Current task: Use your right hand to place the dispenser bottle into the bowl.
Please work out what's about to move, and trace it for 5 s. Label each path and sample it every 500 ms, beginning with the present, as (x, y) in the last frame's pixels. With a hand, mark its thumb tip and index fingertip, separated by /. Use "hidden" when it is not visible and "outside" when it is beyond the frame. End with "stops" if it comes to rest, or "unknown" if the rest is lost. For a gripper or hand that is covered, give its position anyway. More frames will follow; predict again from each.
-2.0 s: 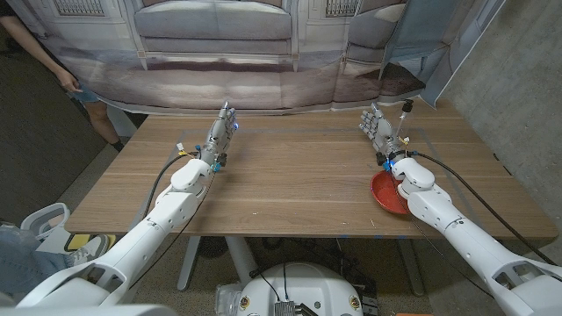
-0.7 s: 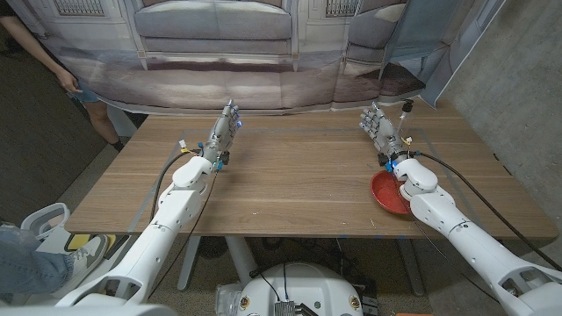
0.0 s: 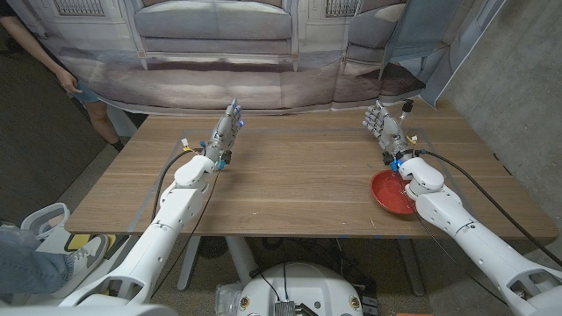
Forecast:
right robot hand: (378, 100)/(369, 108) (379, 99)/(371, 106) (382, 97)/(374, 104) (386, 95)/(378, 102) (391, 94)/(383, 100) (396, 95)/(387, 100) (403, 97)/(394, 102) (410, 98)/(402, 103) (414, 97)/(406, 102) (418, 96)/(410, 101) (419, 97)/(413, 100)

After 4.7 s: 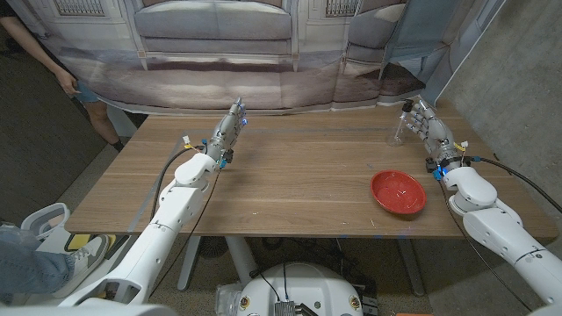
right robot hand: (419, 96)/(412, 101) (419, 98)/(414, 100) (419, 100)/(417, 99) (420, 102)/(419, 97) (415, 104)/(422, 100) (410, 106)/(426, 103) (404, 107)/(426, 104) (403, 107)/(425, 104) (401, 107)/(423, 103) (397, 107)/(419, 103) (395, 107)/(416, 103)

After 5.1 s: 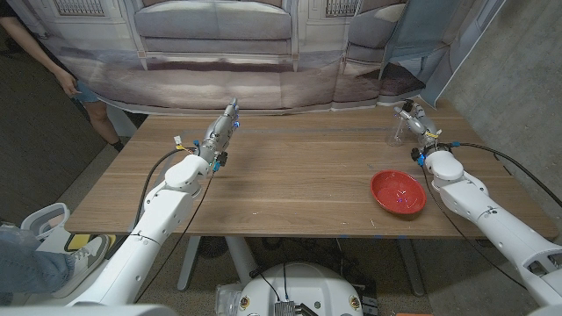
right robot hand: (394, 108)/(415, 104) (391, 111)/(411, 106) (391, 113)/(407, 108) (397, 118)/(401, 111) (399, 118)/(398, 114) (395, 118)/(395, 115) (395, 118)/(394, 115) (394, 116)/(392, 115) (394, 114)/(390, 115) (394, 111)/(389, 114) (395, 109)/(387, 114)

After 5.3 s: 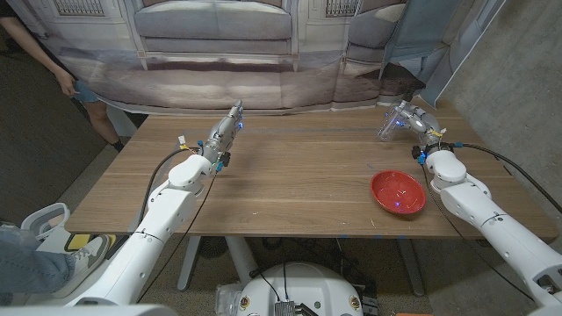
clear dispenser bottle with black pump: (393, 119) (393, 118) (393, 118) (395, 117) (396, 117) (398, 117) (400, 117) (403, 118) (405, 120) (408, 121) (410, 123)
right robot hand: (395, 108)/(386, 113) (396, 108)/(387, 112) (398, 107)/(388, 111) (400, 106)/(389, 110) (403, 106)/(391, 110) (405, 106)/(394, 110) (407, 108)/(396, 110) (410, 108)/(398, 111) (412, 110)/(400, 113) (415, 113)/(402, 115) (418, 116)/(405, 117)

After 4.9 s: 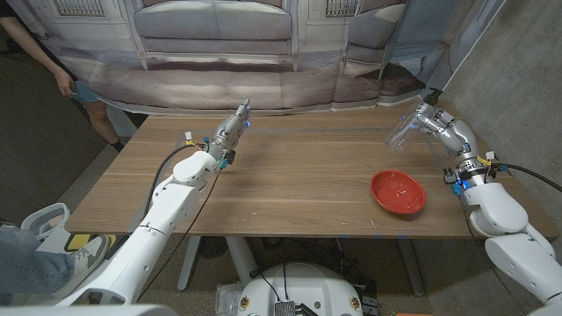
clear dispenser bottle with black pump: (410, 123) (412, 125) (412, 128) (412, 133) (409, 137) (405, 143) (402, 150) (402, 156) (404, 160) (408, 163) (406, 165)
right robot hand: (418, 116)/(405, 117) (420, 118)/(407, 118) (420, 121)/(407, 122) (421, 126)/(407, 126) (419, 131)/(404, 129) (414, 137)/(401, 134) (410, 143)/(400, 139) (409, 148)/(400, 143) (410, 153)/(403, 147) (412, 156)/(405, 149) (411, 159)/(405, 151)
person's hand: (73, 90)/(69, 97) (73, 90)/(69, 97) (73, 90)/(69, 97) (73, 90)/(69, 97) (73, 90)/(69, 97) (73, 90)/(69, 97) (73, 90)/(69, 97) (70, 89)/(66, 95) (62, 89)/(57, 94) (58, 90)/(53, 95) (49, 91)/(44, 96)

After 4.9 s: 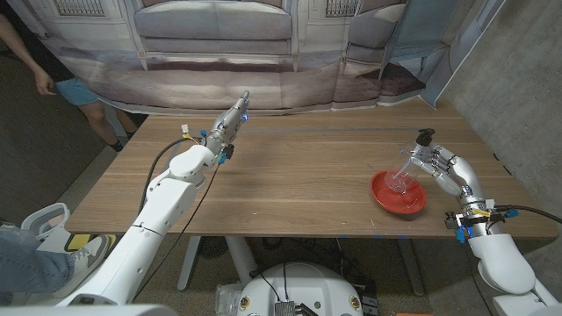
clear dispenser bottle with black pump: (407, 164) (406, 167) (406, 171) (406, 174) (405, 177) (404, 179) (403, 181) stops
right robot hand: (411, 158)/(405, 150) (409, 161)/(405, 153) (408, 165)/(406, 157) (408, 167)/(405, 160) (406, 170)/(404, 163) (404, 172)/(403, 165) (403, 174)/(402, 166) (400, 176)/(400, 167) stops
person's hand: (53, 90)/(47, 95) (36, 95)/(30, 100) (21, 101)/(15, 107) (14, 110)/(8, 115) (14, 114)/(7, 120) stops

